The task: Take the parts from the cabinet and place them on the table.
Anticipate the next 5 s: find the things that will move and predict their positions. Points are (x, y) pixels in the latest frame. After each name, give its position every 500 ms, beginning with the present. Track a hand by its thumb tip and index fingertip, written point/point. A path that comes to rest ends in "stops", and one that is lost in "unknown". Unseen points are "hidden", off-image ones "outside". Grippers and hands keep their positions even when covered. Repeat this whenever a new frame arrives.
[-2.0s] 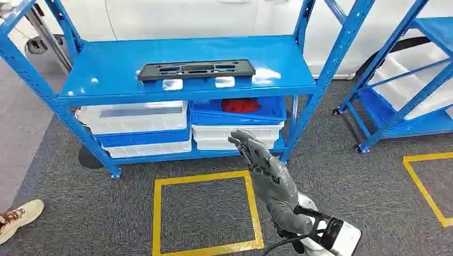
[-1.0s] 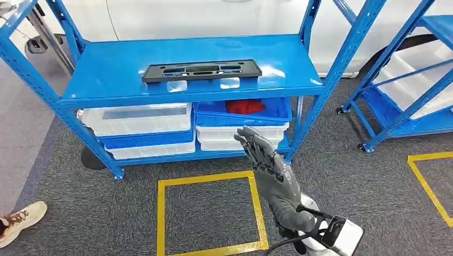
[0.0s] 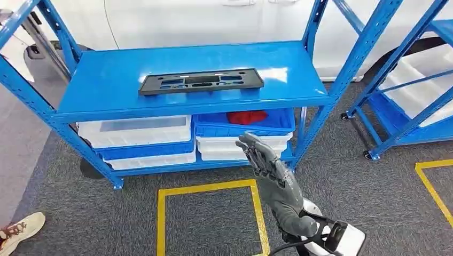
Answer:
black plastic license plate holder: (202, 81) (198, 88) (201, 94) (199, 99) (198, 106) (198, 114) (202, 122) (204, 130) (203, 139) (205, 145) (208, 151)
right robot hand: (316, 228)/(246, 133) (312, 226)/(246, 133) (307, 220)/(241, 136) (297, 216)/(237, 134) (292, 214)/(235, 133) (286, 212)/(234, 132) (279, 212)/(227, 135) (248, 204)/(199, 142) (214, 188)/(174, 145) (197, 187)/(164, 148) (182, 187)/(155, 151)

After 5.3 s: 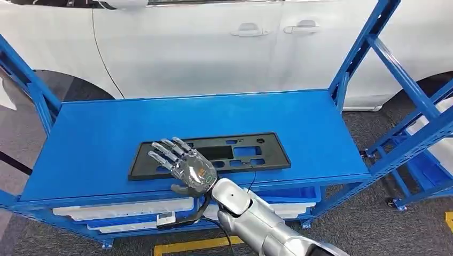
black plastic license plate holder: (210, 156) (208, 154) (207, 151) (210, 145) (217, 139) (243, 126) (268, 113) (282, 105) (278, 105) (273, 101) (271, 99)
right robot hand: (172, 187)/(149, 153) (183, 174)/(167, 145) (196, 161)/(186, 137) (209, 156)/(201, 139) (219, 156)/(214, 144) (231, 168)/(235, 152) (244, 180)/(255, 160) (249, 190)/(266, 166) (244, 197)/(262, 172) (244, 193)/(263, 169) (249, 186)/(269, 161)

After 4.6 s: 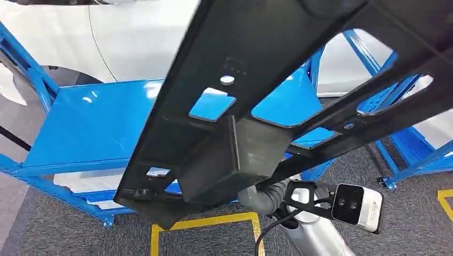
black plastic license plate holder: (273, 100) (270, 99) (273, 98) (261, 86) (258, 84) (269, 96) (289, 116) (308, 134) (308, 129) (308, 127) (311, 133)
right robot hand: (245, 190)/(263, 168) (250, 185)/(270, 160) (253, 181)/(273, 156) (251, 161)/(272, 136) (250, 158)/(273, 133) (253, 178)/(277, 155) (257, 206)/(279, 171) (259, 229)/(279, 177) (258, 222)/(277, 174) (261, 216)/(283, 177) (261, 226)/(285, 187)

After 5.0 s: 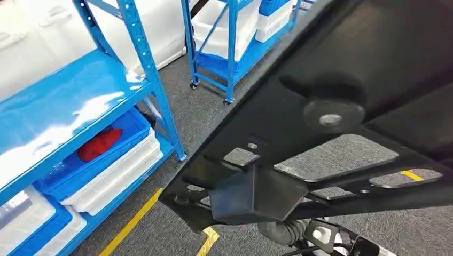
black plastic license plate holder: (311, 133) (312, 133) (308, 128) (289, 113) (286, 112) (283, 110) (283, 109) (279, 108) (274, 113) (280, 110) (287, 106)
right robot hand: (261, 226)/(285, 187) (264, 226)/(287, 188) (264, 220)/(287, 186) (253, 201)/(278, 179) (249, 199)/(275, 178) (246, 194)/(272, 175) (249, 190)/(273, 172) (248, 188)/(272, 170) (246, 189)/(269, 172) (251, 185)/(275, 170) (256, 180)/(280, 166)

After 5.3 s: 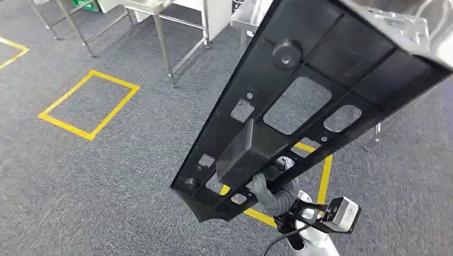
black plastic license plate holder: (290, 103) (288, 101) (291, 102) (294, 104) (295, 105) (297, 107) (300, 108) (301, 109) (301, 109) (305, 107) (309, 112)
right robot hand: (258, 176)/(282, 163) (258, 175)/(281, 162) (261, 174)/(284, 161) (263, 175)/(286, 162) (264, 176)/(287, 164) (265, 178)/(288, 166) (267, 181)/(291, 168) (268, 182)/(292, 169) (268, 182)/(293, 169) (272, 181)/(297, 167) (276, 185)/(301, 171)

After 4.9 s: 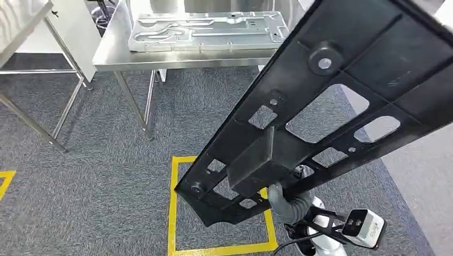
black plastic license plate holder: (308, 112) (313, 111) (312, 112) (314, 106) (312, 106) (315, 106) (314, 107) (316, 104) (316, 104) (320, 103) (324, 104)
right robot hand: (275, 185)/(300, 171) (278, 185)/(304, 171) (278, 186)/(304, 172) (278, 180)/(304, 166) (277, 180)/(303, 166) (279, 179)/(305, 167) (278, 182)/(304, 168) (279, 178)/(305, 165) (279, 178)/(305, 165) (282, 178)/(309, 165) (286, 182)/(316, 167)

